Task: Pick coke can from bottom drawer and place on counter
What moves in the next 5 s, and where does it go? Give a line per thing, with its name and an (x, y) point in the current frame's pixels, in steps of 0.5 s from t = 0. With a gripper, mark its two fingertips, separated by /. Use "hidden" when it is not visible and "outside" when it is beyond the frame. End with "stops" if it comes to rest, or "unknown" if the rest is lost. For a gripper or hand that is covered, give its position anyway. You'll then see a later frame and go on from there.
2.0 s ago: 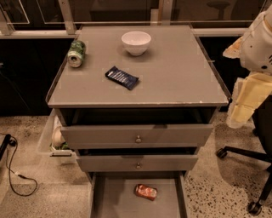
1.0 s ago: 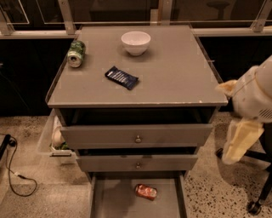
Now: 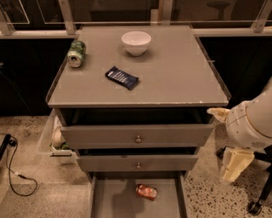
robot gripper: (207, 111)/(224, 182) (198, 130)/(213, 195) (191, 143)/(205, 203) (187, 152)/(199, 209) (182, 161)/(193, 215) (178, 170)/(186, 216) (174, 178)/(180, 216) (172, 178)/(177, 216) (168, 176)/(170, 216) (164, 175)/(164, 215) (159, 176)/(159, 214)

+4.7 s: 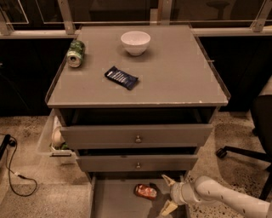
red coke can: (146, 192) (146, 192) (146, 192) (146, 192) (146, 192) (146, 192) (146, 192) (146, 191) (145, 191) (149, 191) (153, 190)
robot gripper: (162, 175)/(162, 215) (157, 176)/(157, 214) (155, 176)/(154, 213) (153, 176)/(151, 212) (152, 176)/(148, 211) (150, 180)/(146, 206) (147, 184)/(143, 201) (147, 185)/(144, 199) (147, 185)/(144, 199) (151, 185)/(149, 199) (155, 184)/(153, 199)

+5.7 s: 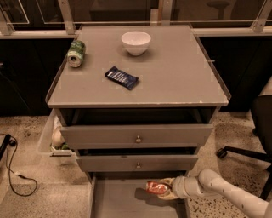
red coke can: (158, 188) (163, 189) (170, 186) (177, 176) (178, 175) (183, 163) (185, 159) (185, 141) (185, 123) (188, 105) (188, 99)
robot gripper: (159, 181)/(158, 196) (164, 181)/(164, 199) (171, 178)/(172, 196) (178, 167)/(178, 186) (178, 166)/(179, 185) (183, 153)/(185, 173) (184, 149)/(187, 169) (183, 130)/(188, 152) (183, 112)/(188, 135) (186, 92)/(190, 117) (187, 86)/(190, 111)

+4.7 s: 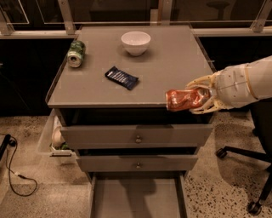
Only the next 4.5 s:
red coke can: (188, 99) (187, 96) (183, 87) (174, 76) (171, 66) (170, 63) (167, 66) (166, 68) stops
robot gripper: (187, 86)/(190, 111) (186, 83)/(189, 108) (182, 75)/(186, 98) (175, 65)/(177, 85) (174, 57)/(173, 75) (174, 53)/(171, 71) (171, 56)/(167, 74) (170, 58)/(167, 75) (170, 59)/(167, 76) (169, 59)/(167, 79)

